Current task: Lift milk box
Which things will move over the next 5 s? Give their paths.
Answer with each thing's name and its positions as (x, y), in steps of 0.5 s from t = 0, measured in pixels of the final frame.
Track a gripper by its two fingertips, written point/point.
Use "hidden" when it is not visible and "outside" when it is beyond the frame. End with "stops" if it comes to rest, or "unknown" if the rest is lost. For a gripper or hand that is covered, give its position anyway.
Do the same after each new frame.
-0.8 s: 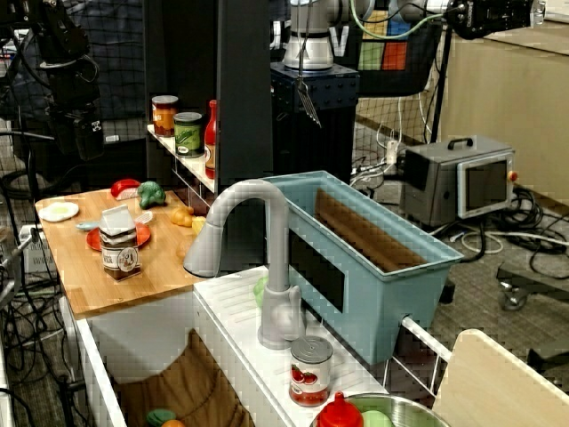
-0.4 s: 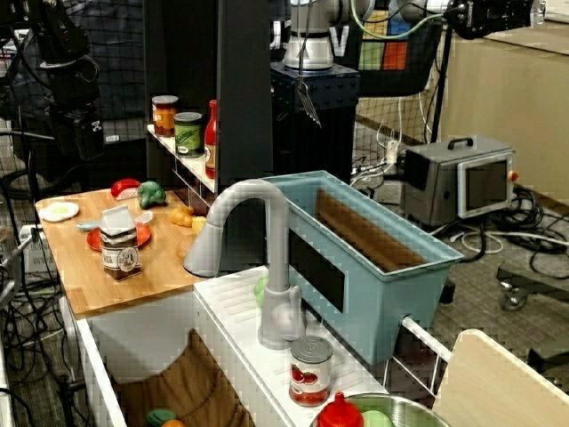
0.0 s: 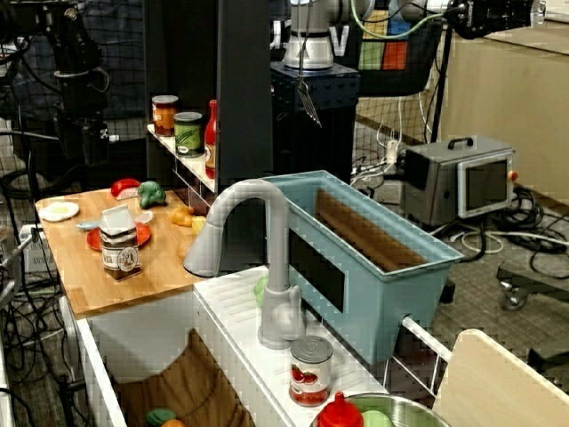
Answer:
black robot gripper: (70, 158)/(95, 165) (62, 159)/(87, 165) (75, 171)/(97, 178) (83, 172)/(102, 180) (96, 181)/(116, 189) (101, 191)/(121, 200) (99, 197)/(119, 206) (97, 203)/(119, 213) (96, 212)/(119, 224) (96, 218)/(120, 230) (96, 218)/(120, 230)

